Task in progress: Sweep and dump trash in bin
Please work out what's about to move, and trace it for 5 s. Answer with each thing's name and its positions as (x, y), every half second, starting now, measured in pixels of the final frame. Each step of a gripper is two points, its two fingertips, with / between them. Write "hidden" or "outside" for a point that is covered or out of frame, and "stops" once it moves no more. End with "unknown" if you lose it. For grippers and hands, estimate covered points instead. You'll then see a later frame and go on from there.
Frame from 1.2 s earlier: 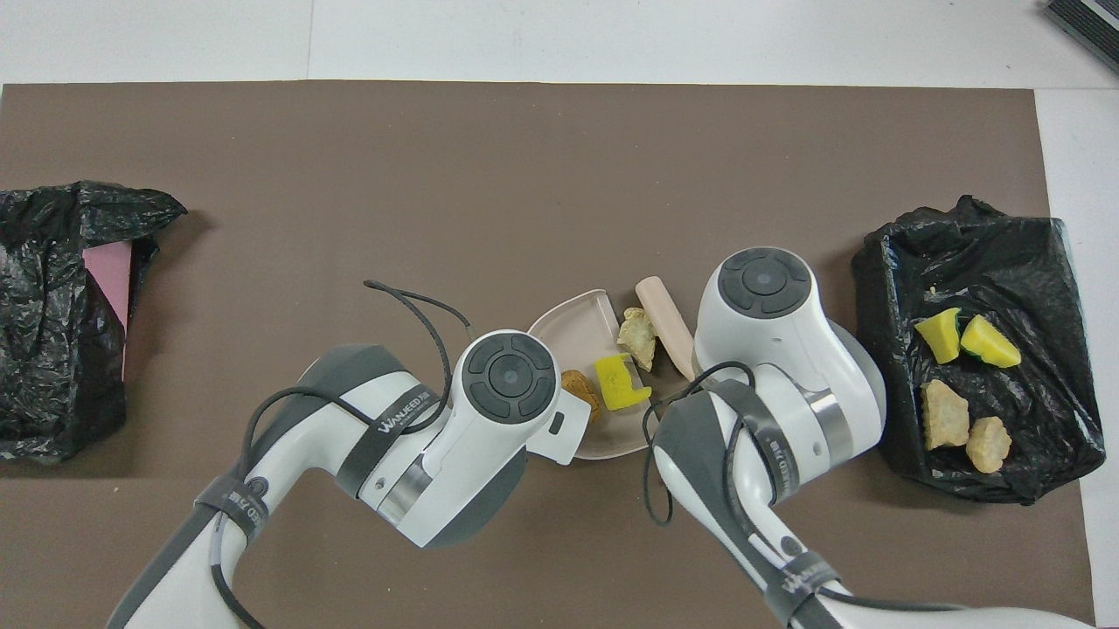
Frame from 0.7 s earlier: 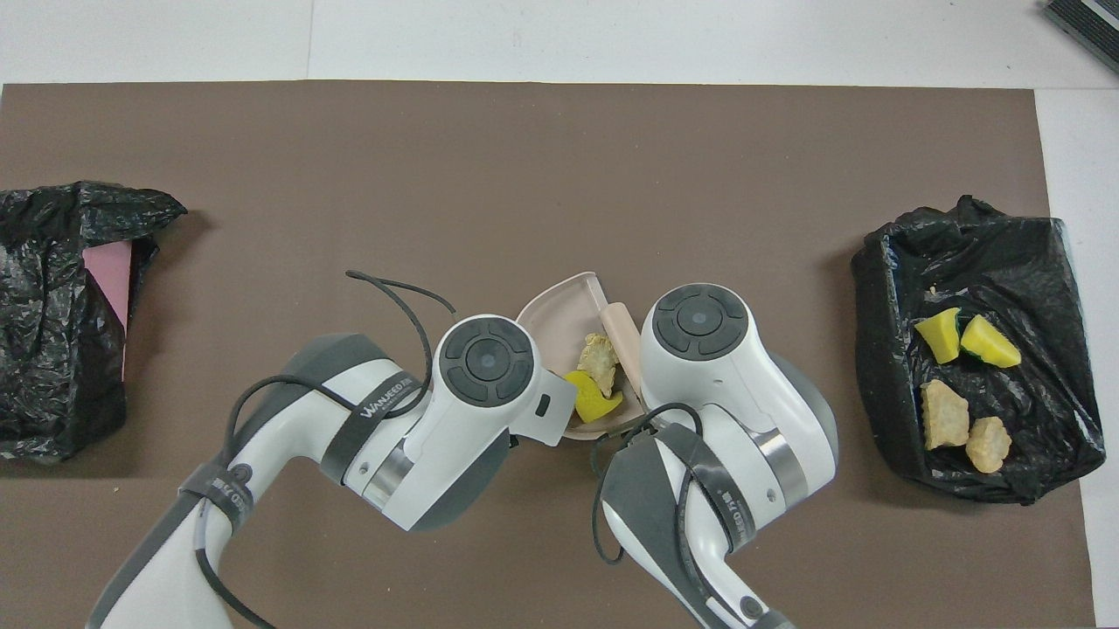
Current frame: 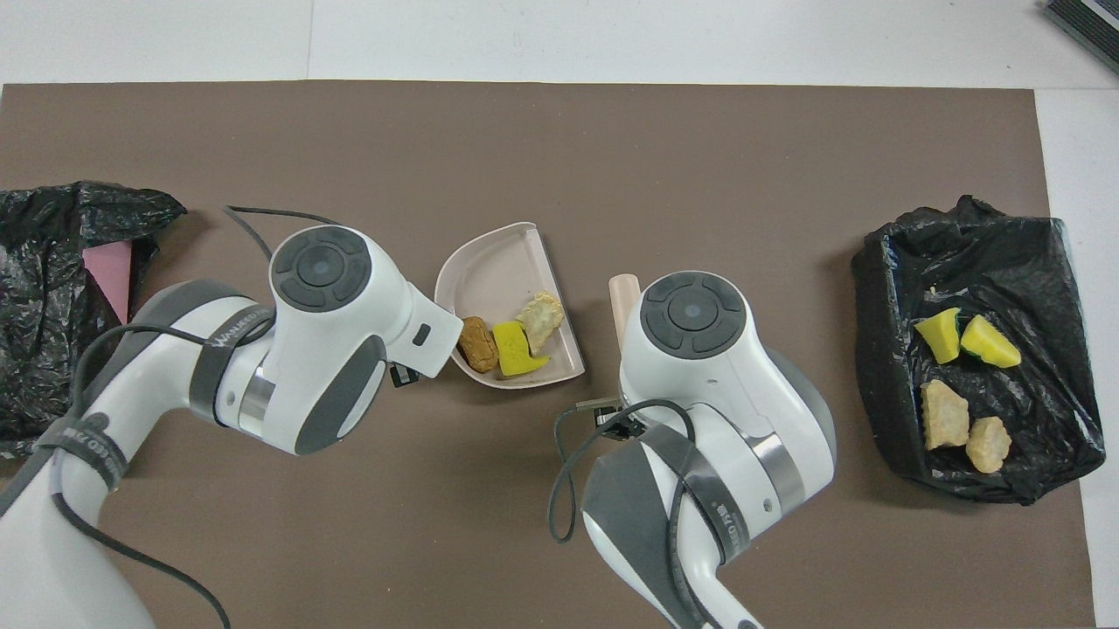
beige dustpan: (491, 311) (405, 270) (274, 271) (145, 300) (30, 326) hidden hidden hidden hidden (57, 312) (204, 318)
beige hand brush: (636, 379) (581, 403) (524, 498) (529, 522) (531, 528) stops
brown nugget: (477, 344) (386, 303) (251, 301) hidden hidden hidden (16, 281) (51, 260) (52, 262) (52, 262) hidden
yellow sponge scrap: (518, 349) (427, 315) (295, 318) (158, 352) (27, 390) hidden (2, 335) hidden hidden hidden hidden
pale crumpled scrap: (540, 320) (459, 287) (331, 293) (192, 323) (51, 347) (22, 334) (15, 333) (11, 337) (11, 337) hidden hidden
robot's left gripper: (405, 346)/(399, 325) (302, 292)/(299, 270) (158, 281)/(160, 256) outside outside outside outside outside outside outside (64, 354)/(55, 328)
robot's right gripper: (662, 431)/(642, 433) (595, 461)/(575, 461) (532, 551)/(513, 550) (541, 592)/(522, 592) (543, 590)/(524, 590) (556, 572)/(511, 571) (598, 465)/(531, 457) (730, 327)/(660, 318) (831, 278)/(753, 269) (939, 291)/(851, 283) (985, 316)/(888, 305)

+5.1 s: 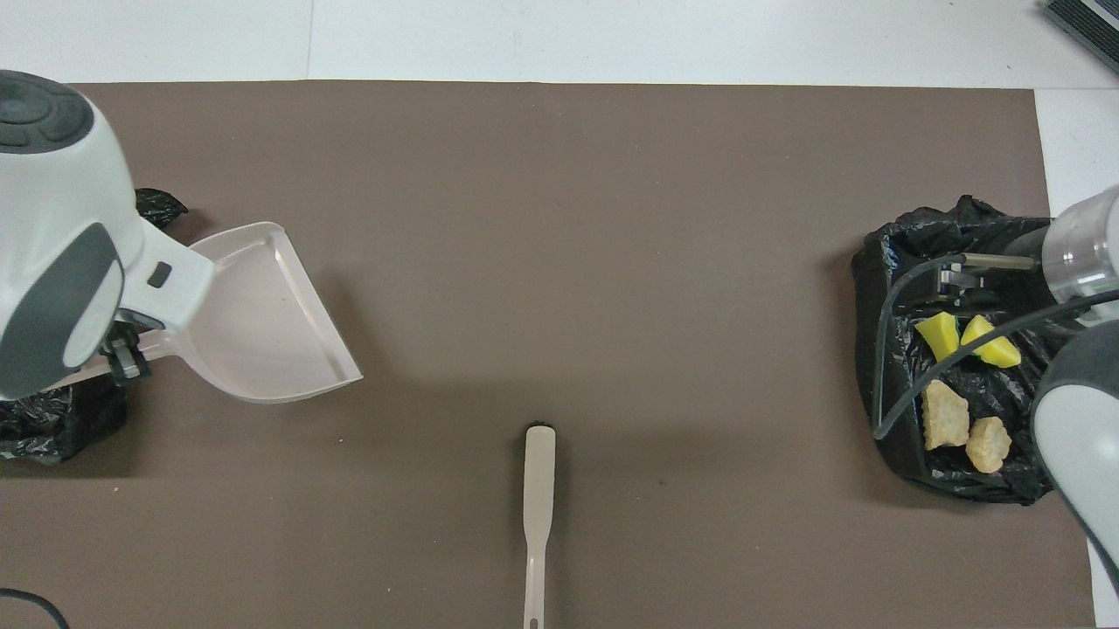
beige dustpan: (240, 320) (386, 311) (504, 296) (554, 298) (567, 306) (575, 311) stops
robot's left gripper: (123, 364)/(112, 340) (319, 383)/(300, 366) (470, 377)/(447, 367) (549, 372)/(527, 367) (572, 370)/(530, 364) (500, 309)/(432, 311) (390, 251)/(320, 251) (269, 220)/(196, 217) (185, 230)/(103, 226) (124, 264)/(32, 263) (106, 296)/(10, 296)
robot's right gripper: (997, 316)/(899, 304) (1022, 317)/(923, 302) stops

